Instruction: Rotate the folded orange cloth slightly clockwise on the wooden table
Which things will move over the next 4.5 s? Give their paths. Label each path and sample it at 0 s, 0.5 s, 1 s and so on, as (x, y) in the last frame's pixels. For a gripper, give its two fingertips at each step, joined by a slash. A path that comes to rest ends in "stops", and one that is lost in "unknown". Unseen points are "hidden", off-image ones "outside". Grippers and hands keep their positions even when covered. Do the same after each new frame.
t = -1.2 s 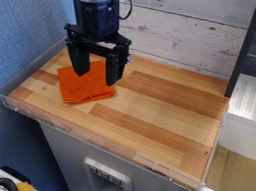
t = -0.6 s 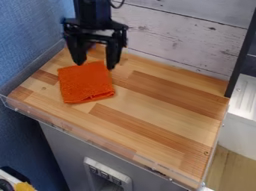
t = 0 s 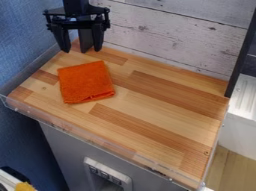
black robot gripper: (67, 52)/(97, 51) (69, 59)/(88, 57) (77, 71)/(85, 71) (83, 80)/(87, 80) (86, 83)/(90, 82) (86, 79)/(94, 79) (98, 74)/(118, 77) (117, 78)/(143, 85) (132, 82)/(163, 92) (142, 86)/(172, 96)

